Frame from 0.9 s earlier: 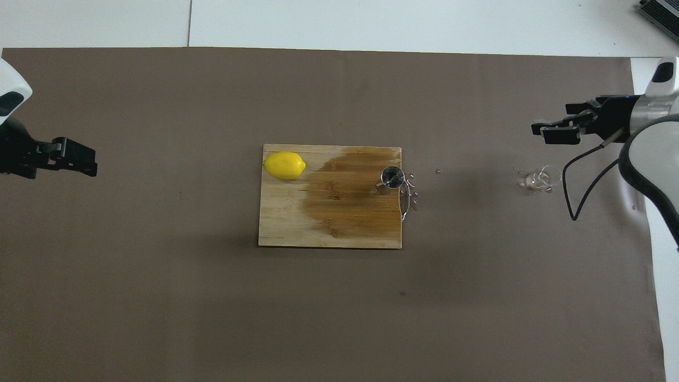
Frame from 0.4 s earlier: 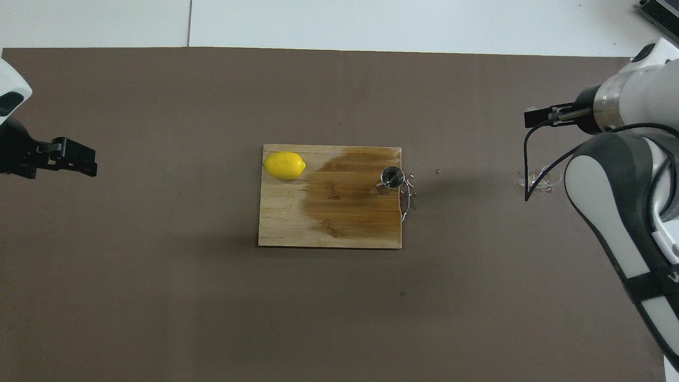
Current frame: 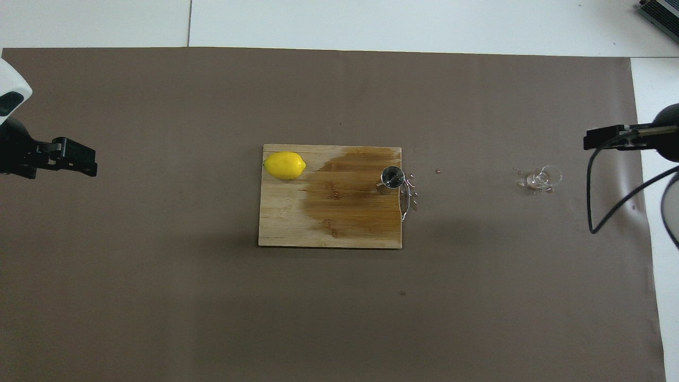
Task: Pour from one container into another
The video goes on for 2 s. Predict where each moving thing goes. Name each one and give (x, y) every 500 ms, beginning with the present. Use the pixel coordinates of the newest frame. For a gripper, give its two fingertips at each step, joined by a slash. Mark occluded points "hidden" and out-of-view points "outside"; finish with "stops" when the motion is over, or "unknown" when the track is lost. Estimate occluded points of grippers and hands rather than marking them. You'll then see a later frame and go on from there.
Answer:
robot's right gripper: (647, 144)/(591, 144) outside/(635, 190) (678, 197)/(618, 195) stops

